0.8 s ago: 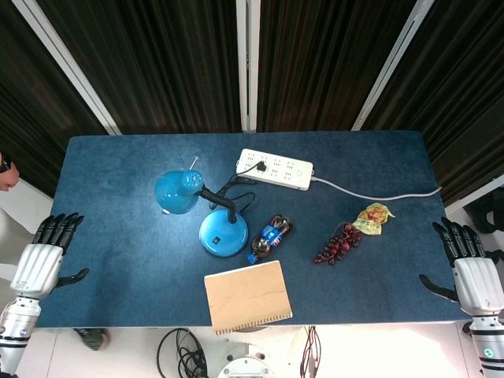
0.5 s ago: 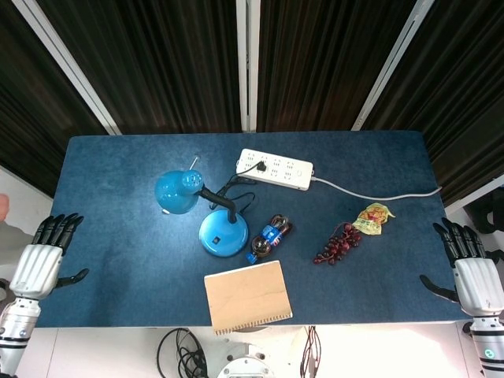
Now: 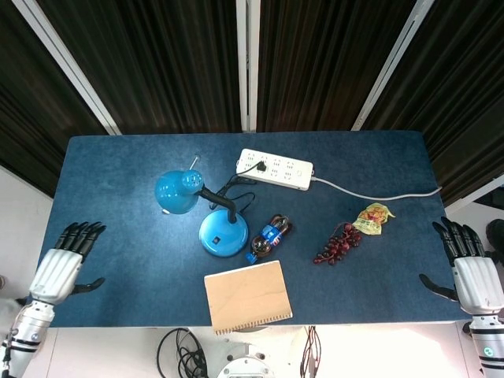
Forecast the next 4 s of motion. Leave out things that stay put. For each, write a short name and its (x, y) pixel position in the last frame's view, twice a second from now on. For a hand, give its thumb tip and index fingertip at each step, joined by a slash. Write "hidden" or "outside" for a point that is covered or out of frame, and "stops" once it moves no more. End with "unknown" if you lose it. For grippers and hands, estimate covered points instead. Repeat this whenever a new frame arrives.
left robot hand: (105, 279)/(106, 226) (165, 281)/(179, 243) (202, 278)/(219, 245) (206, 273)/(221, 241) (207, 272)/(223, 240) (208, 271)/(223, 239) (204, 267)/(220, 235) (164, 262)/(177, 224) (113, 262)/(119, 217)
right robot hand: (419, 275)/(432, 222) (418, 276)/(432, 224) (426, 274)/(443, 221) (428, 273)/(444, 220) (431, 272)/(448, 220) (431, 273)/(449, 220) (431, 273)/(449, 220) stops

